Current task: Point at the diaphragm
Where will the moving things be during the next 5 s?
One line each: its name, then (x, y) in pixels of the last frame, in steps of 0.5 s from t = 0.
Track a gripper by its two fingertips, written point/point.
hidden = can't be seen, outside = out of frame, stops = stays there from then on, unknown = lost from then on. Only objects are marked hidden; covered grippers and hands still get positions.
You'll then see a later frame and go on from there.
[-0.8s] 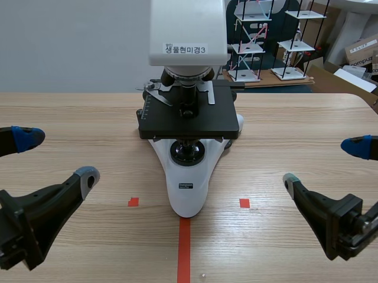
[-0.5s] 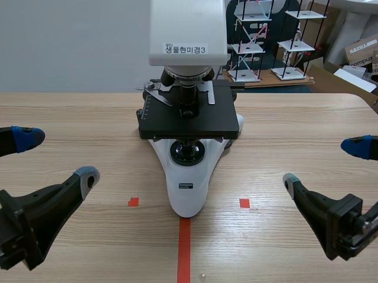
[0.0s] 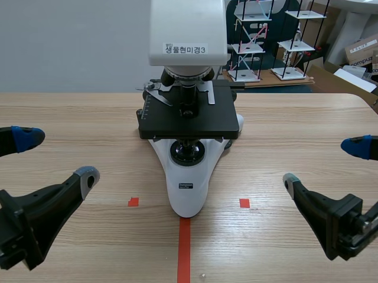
robot's left gripper: (43, 141)/(88, 170) (51, 163)/(84, 186) (80, 188)/(85, 192) (125, 207)/(126, 208) (142, 204)/(142, 204) (160, 190)/(160, 190) (150, 171)/(150, 171) (155, 173)/(155, 173) (158, 176)/(158, 176) stops

